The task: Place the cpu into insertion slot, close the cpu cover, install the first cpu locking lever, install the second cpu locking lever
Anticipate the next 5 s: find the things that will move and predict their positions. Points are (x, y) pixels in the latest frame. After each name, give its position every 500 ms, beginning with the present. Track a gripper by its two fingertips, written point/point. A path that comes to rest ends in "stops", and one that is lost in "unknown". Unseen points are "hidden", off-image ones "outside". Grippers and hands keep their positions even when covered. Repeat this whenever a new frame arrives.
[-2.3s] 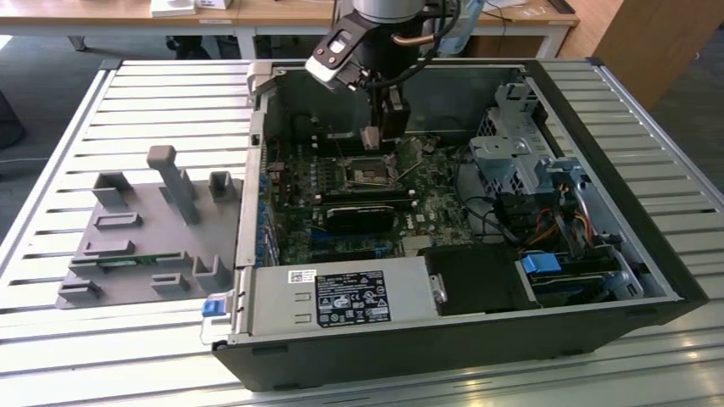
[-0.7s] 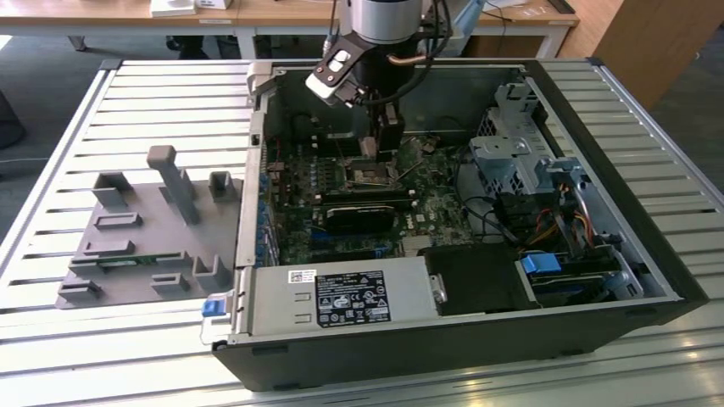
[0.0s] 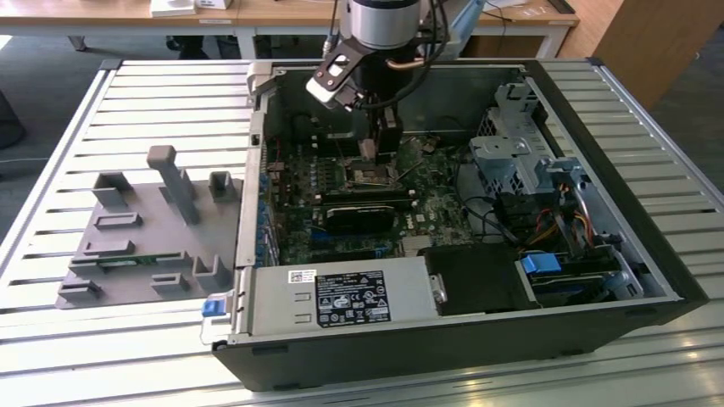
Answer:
silver CPU chip: (368, 149) (368, 151) (368, 154) (367, 156) (367, 159) (366, 161) (365, 163) stops
gripper: (380, 175)/(375, 154) (380, 176)/(375, 156) (379, 179)/(374, 158) (379, 181)/(374, 161) (378, 184)/(373, 164) (378, 186)/(373, 166) (376, 189)/(371, 169) stops

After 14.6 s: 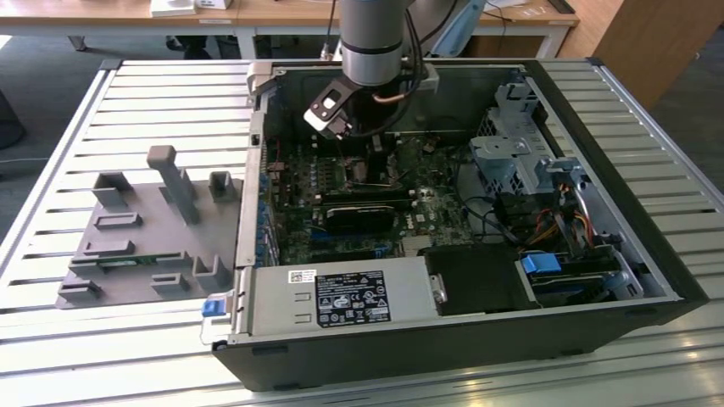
gripper: (371, 193)/(367, 171) (371, 193)/(367, 172) (370, 184)/(369, 181) (369, 182)/(369, 182) (369, 182)/(369, 182) (369, 182)/(369, 181) (369, 181)/(369, 181) (370, 180)/(370, 180) (370, 179)/(370, 179) (370, 178)/(370, 177) (371, 172)/(371, 172)

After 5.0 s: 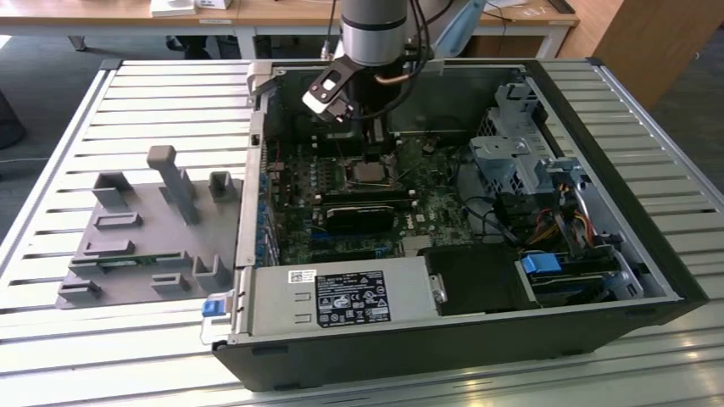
gripper: (371, 172)/(371, 172) (371, 165)/(371, 165) (372, 160)/(372, 160) (372, 155)/(372, 155) (378, 154)/(378, 154) (379, 150)/(379, 150) (381, 150)/(381, 149) (385, 150)/(385, 150) (386, 155)/(386, 155) (390, 156)/(390, 156) (398, 156)/(398, 155)

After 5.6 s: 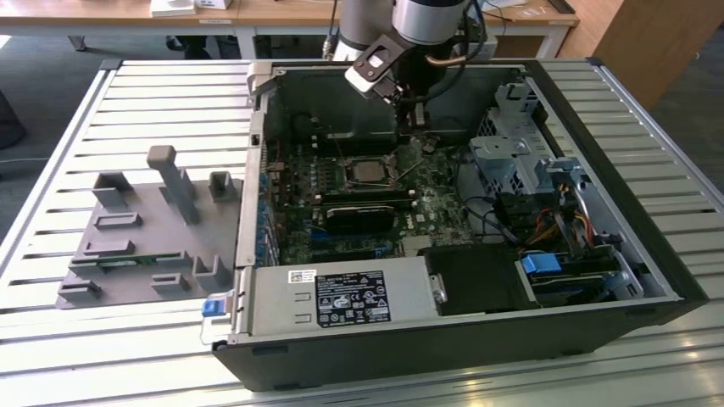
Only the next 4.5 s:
gripper: (402, 155)/(402, 155) (404, 155)/(404, 155) (405, 154)/(405, 154) (410, 155)/(410, 154) (413, 155)/(413, 155) (414, 156)/(414, 156) (418, 156)/(418, 156) (422, 155)/(422, 155) (426, 155)/(426, 155) (429, 155)/(428, 155)

